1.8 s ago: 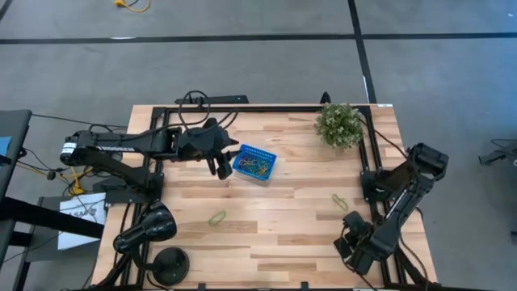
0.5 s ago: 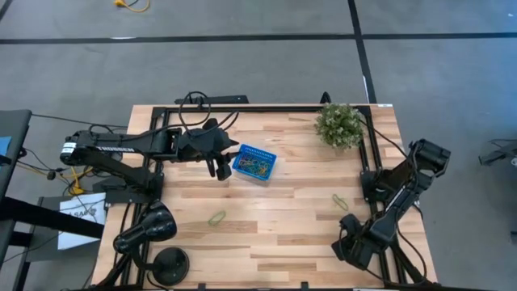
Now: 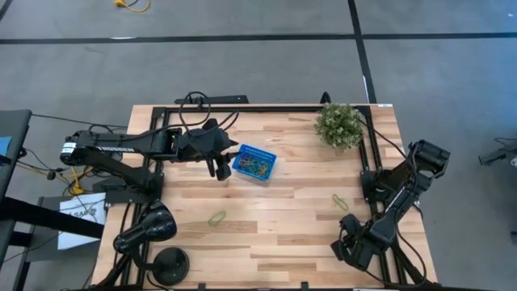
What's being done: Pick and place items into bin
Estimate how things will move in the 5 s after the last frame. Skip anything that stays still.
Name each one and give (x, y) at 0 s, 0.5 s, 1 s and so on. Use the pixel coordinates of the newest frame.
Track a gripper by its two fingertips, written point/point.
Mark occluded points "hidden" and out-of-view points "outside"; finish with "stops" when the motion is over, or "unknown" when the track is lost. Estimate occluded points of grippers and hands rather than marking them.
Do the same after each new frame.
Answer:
robot's left gripper: (239, 144)/(241, 152) (238, 145)/(241, 153) (237, 145)/(240, 153) (234, 148)/(237, 156) (231, 156)/(233, 163) (236, 154)/(238, 161) (236, 155)/(238, 163) (239, 154)/(242, 161) stops
robot's right gripper: (347, 240)/(348, 240) (314, 221)/(314, 221) (276, 172)/(276, 172) (263, 150)/(263, 150) (253, 160)/(253, 160) (252, 163)/(256, 159) (254, 178)/(260, 170) (312, 196)/(317, 190) (339, 214)/(345, 209) (339, 210)/(344, 205) (336, 210)/(341, 205)

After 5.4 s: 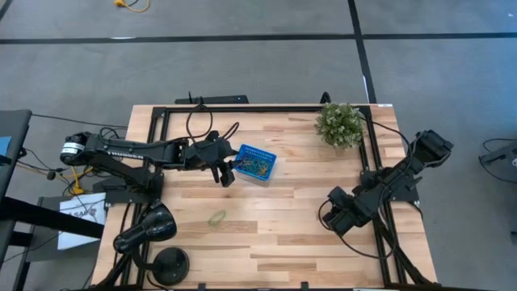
green rubber band: hidden hidden hidden hidden hidden hidden hidden hidden (313, 187) (290, 175) (260, 161)
robot's left gripper: (240, 153)/(243, 160) (240, 153)/(243, 160) (240, 153)/(243, 160) (240, 154)/(243, 161) (237, 159)/(240, 166) (239, 158)/(242, 165) (239, 158)/(242, 165) (239, 158)/(242, 165) (240, 159)/(242, 166) (241, 158)/(244, 165) (225, 155)/(229, 161)
robot's right gripper: (337, 209)/(341, 205) (338, 205)/(339, 205) (331, 196)/(331, 196) (338, 202)/(342, 199) (340, 207)/(344, 203) (341, 207)/(346, 203) (341, 205)/(346, 202) (342, 204)/(345, 202) (332, 199)/(332, 198) (292, 172)/(292, 172) (261, 161)/(261, 161)

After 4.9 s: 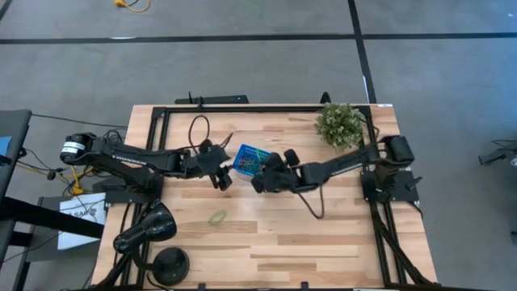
green rubber band: (259, 158) (261, 167) hidden hidden (262, 171) stops
robot's left gripper: (234, 160)/(237, 166) (212, 156)/(217, 162) (212, 156)/(217, 161) (222, 174)/(225, 180) (224, 193)/(226, 200) (227, 204)/(228, 211) (222, 204)/(223, 211) (218, 207)/(220, 214) (223, 205)/(223, 206) (245, 175)/(245, 175) (258, 160)/(258, 160)
robot's right gripper: (261, 162)/(261, 162) (262, 165)/(262, 165) (260, 171)/(263, 168) (253, 180)/(256, 176) (277, 185)/(281, 181) (308, 166)/(312, 162) (326, 158)/(331, 155) (324, 162)/(329, 159) stops

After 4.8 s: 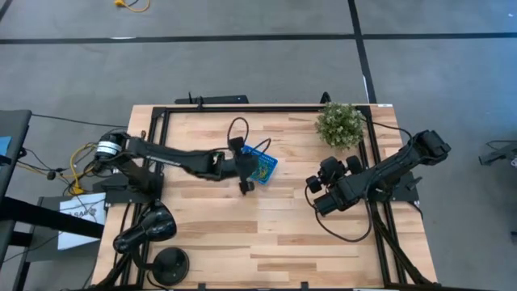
robot's left gripper: (255, 161)/(255, 161) (263, 160)/(263, 160) (266, 162)/(266, 162) (264, 163)/(265, 169) (227, 144)/(229, 150) (199, 160)/(202, 166) (214, 186)/(213, 192) (211, 188)/(209, 194) stops
robot's right gripper: (322, 163)/(326, 161) (322, 164)/(326, 161) (316, 168)/(320, 165) (320, 169)/(324, 166) (333, 170)/(337, 166) (338, 172)/(340, 167) (332, 178)/(333, 174) (337, 173)/(337, 169) (341, 183)/(339, 177) (329, 177)/(328, 172) (326, 176)/(325, 171)

